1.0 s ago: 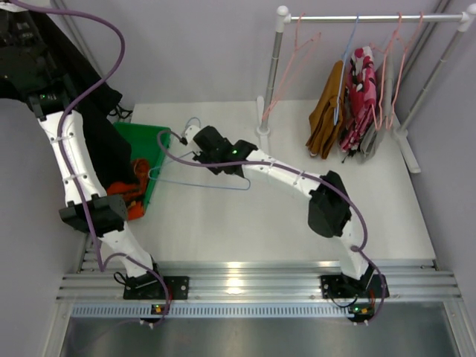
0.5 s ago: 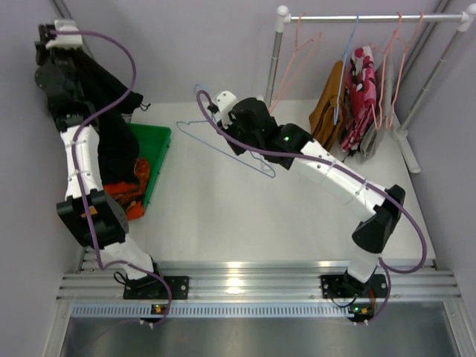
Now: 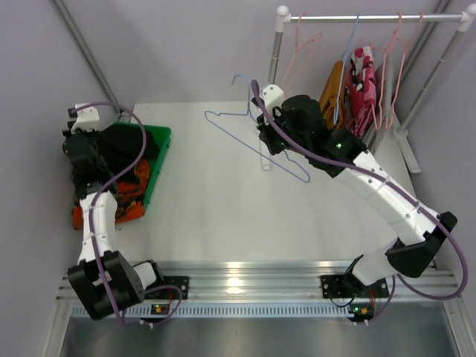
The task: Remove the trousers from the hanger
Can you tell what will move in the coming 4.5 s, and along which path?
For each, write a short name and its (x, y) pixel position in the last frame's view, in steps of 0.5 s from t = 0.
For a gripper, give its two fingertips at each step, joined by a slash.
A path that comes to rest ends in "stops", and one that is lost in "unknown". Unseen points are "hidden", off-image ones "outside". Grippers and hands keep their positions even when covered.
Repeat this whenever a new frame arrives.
light blue wire hanger: (254, 133) (284, 125) (335, 129) (346, 118) (329, 83) (314, 69) (325, 68) (316, 72) (312, 74) (311, 72)
robot's left gripper: (72, 128)/(72, 128) (91, 168)/(119, 164) (84, 132)/(118, 129) (89, 141)/(122, 137) (81, 146)/(115, 139) (86, 144)/(121, 138) (91, 146)/(124, 141) (95, 142)/(129, 139) (143, 116)/(174, 121) (159, 118)/(189, 122)
robot's right gripper: (261, 136)/(261, 136) (286, 129)/(286, 129) (349, 142)/(349, 142) (349, 123)/(349, 123) (330, 83)/(330, 83) (318, 66)/(318, 66) (333, 61)/(333, 61) (323, 78)/(326, 78) (318, 76)/(352, 72) (323, 131)/(353, 122)

